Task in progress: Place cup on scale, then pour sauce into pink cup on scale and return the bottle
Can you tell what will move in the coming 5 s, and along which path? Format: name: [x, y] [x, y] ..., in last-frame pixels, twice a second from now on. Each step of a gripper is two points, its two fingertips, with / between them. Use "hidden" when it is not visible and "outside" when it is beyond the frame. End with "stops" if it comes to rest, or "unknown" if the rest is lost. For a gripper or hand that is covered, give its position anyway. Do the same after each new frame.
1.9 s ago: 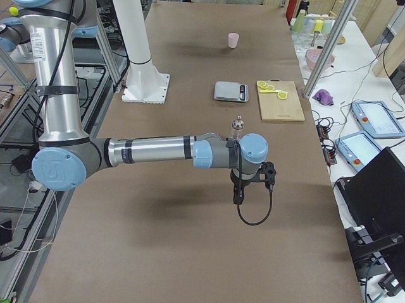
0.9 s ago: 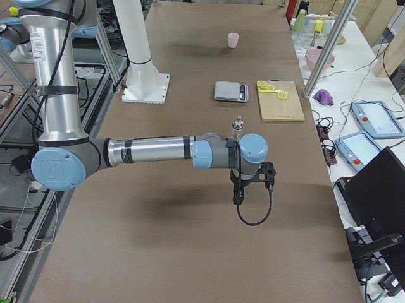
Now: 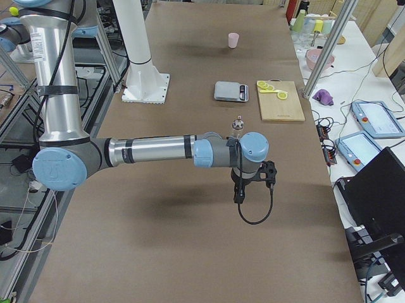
robot's left gripper: outside outside outside [235, 3]/[236, 8] [234, 21]/[236, 26] [234, 29]/[236, 34] [233, 33]/[234, 37] [232, 36]/[233, 40] [232, 38]/[232, 38] [233, 36]/[233, 36] [237, 36]/[238, 36]

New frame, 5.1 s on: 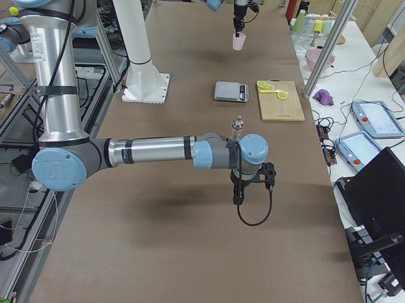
pink cup: [239, 42] [237, 57] [235, 72] [233, 78] [230, 80] stops
robot's left gripper: [236, 39]/[237, 39] [232, 56]/[232, 56] [232, 70]/[232, 70] [229, 76]/[229, 77] [227, 77]/[227, 78] [225, 73]/[230, 79] [224, 67]/[230, 74] [223, 62]/[229, 67] [226, 58]/[232, 63] stops
robot's right gripper: [236, 179]/[236, 200] [236, 179]/[236, 200] [236, 179]/[236, 200] [236, 179]/[236, 200] [236, 179]/[235, 200] [236, 178]/[236, 200] [238, 173]/[238, 195] [240, 140]/[243, 161] [240, 116]/[249, 135] [239, 122]/[249, 139] [227, 120]/[235, 137]

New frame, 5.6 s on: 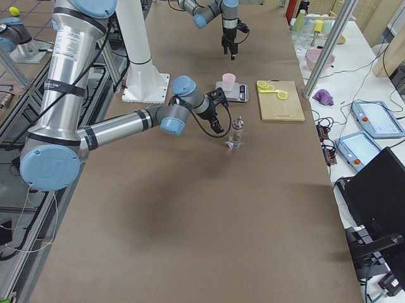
robot's right gripper: [216, 117]/[222, 131] [214, 121]/[219, 134] [217, 129]/[222, 142] [221, 127]/[227, 139] [225, 130]/[230, 141] [227, 130]/[233, 142] [230, 131]/[235, 141] [234, 130]/[239, 141] [236, 130]/[241, 141] [239, 129]/[243, 137] [241, 129]/[245, 137]

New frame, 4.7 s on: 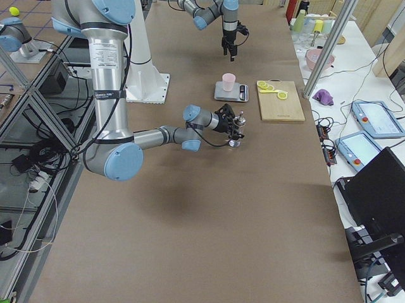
clear glass sauce bottle: [237, 131] [241, 129] [246, 124] [252, 117] [258, 110] [256, 102] [254, 94] [248, 92] [242, 92] stops
robot's left gripper: [226, 57]/[232, 63] [226, 57]/[232, 63] [226, 57]/[232, 63] [226, 57]/[232, 63] [229, 53]/[235, 59] [241, 35]/[243, 41] [249, 13]/[248, 21] [249, 6]/[249, 14] [248, 6]/[249, 14] outside/[249, 8] outside/[249, 7]
robot's right gripper: [240, 129]/[244, 137] [243, 128]/[247, 136] [248, 123]/[252, 131] [254, 116]/[259, 123] [260, 110]/[265, 114] [262, 105]/[269, 106] [257, 96]/[264, 95] [249, 93]/[254, 88] [245, 94]/[250, 87] [244, 96]/[248, 88] [242, 94]/[245, 86]

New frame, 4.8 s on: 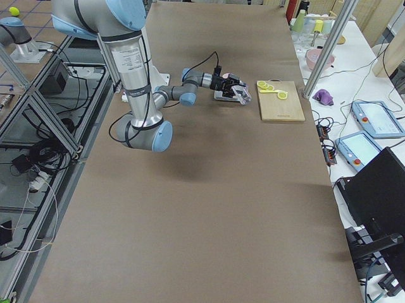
clear glass sauce bottle: [239, 92] [238, 91] [238, 90] [238, 89] [239, 89] [239, 89] [240, 87] [242, 87] [249, 88] [256, 100] [263, 112]
robot's left gripper: outside/[249, 7] outside/[248, 7] outside/[248, 8] outside/[248, 8] outside/[248, 8] outside/[248, 8] outside/[249, 8] outside/[249, 7] outside/[245, 2] outside outside
robot's right gripper: [243, 95]/[246, 87] [241, 93]/[244, 84] [241, 93]/[244, 84] [243, 93]/[246, 84] [243, 93]/[246, 83] [244, 91]/[246, 82] [243, 90]/[246, 83] [244, 88]/[248, 85] [252, 91]/[256, 91] [262, 98]/[267, 102] [268, 110]/[272, 118]

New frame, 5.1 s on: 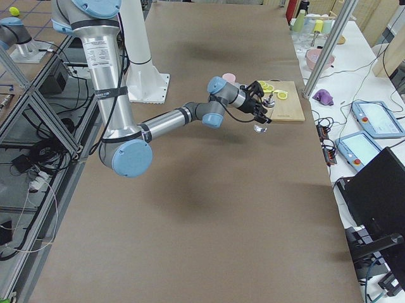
clear glass sauce bottle: [265, 115] [261, 128] [258, 140] [257, 146] [256, 150] [255, 152] [254, 155] [253, 157] stops
robot's right gripper: [267, 113]/[271, 122] [263, 125]/[265, 136] [261, 140]/[262, 150] [260, 147]/[261, 157] [260, 148]/[261, 159] [259, 151]/[260, 161] [259, 154]/[260, 164] [257, 156]/[259, 167] stops

